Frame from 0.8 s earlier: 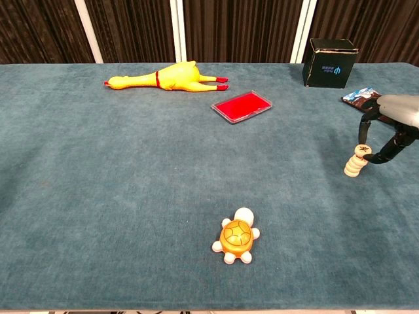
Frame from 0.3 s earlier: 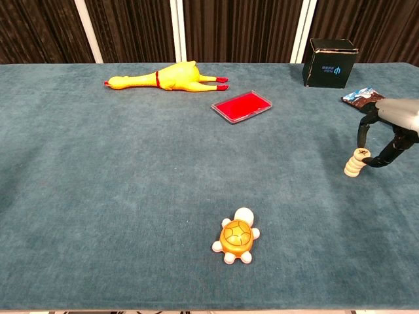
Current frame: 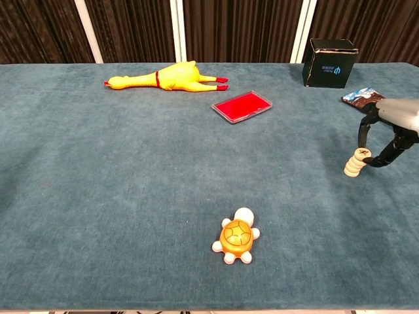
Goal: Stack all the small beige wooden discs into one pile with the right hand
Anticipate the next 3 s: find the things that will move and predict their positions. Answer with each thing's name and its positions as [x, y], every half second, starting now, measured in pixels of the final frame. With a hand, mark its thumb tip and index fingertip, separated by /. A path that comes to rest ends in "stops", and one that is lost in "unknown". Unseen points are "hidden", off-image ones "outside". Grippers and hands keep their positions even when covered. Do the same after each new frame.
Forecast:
right robot hand: [364, 160]/[361, 148] [366, 161]/[363, 149] [366, 161]/[363, 149] [367, 160]/[362, 149] [376, 149]/[365, 130] [386, 133]/[371, 104] outside

